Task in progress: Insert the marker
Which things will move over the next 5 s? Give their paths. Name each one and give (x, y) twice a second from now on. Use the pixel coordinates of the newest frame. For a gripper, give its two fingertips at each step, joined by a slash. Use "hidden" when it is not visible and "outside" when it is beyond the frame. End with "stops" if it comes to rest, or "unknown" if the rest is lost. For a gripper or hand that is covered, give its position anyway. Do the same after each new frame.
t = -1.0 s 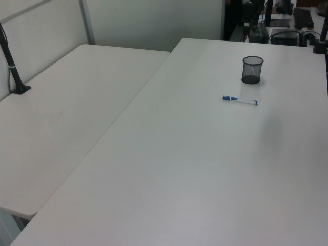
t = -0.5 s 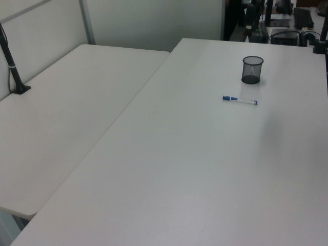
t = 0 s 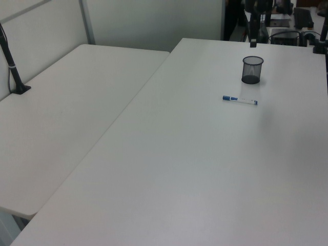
blue and white marker: (240, 100) (240, 100) (240, 100) (240, 100) (239, 99) (238, 68) (241, 42) (248, 36) (250, 45) (250, 56) (251, 60)
gripper: (254, 36)/(253, 47) (242, 61)/(236, 72) (236, 81)/(230, 93) (231, 94)/(227, 103) (228, 97)/(226, 100) (227, 64)/(225, 67) (232, 35)/(230, 37) (240, 28)/(237, 30) (242, 36)/(240, 38) (243, 47)/(241, 48) (244, 51)/(242, 53)

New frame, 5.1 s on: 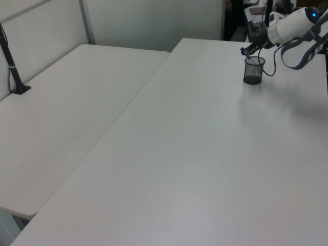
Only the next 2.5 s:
gripper: (244, 52)/(242, 54) (249, 46)/(241, 54) (250, 35)/(238, 44) (247, 24)/(235, 33) (250, 32)/(238, 41) (241, 42)/(232, 52)

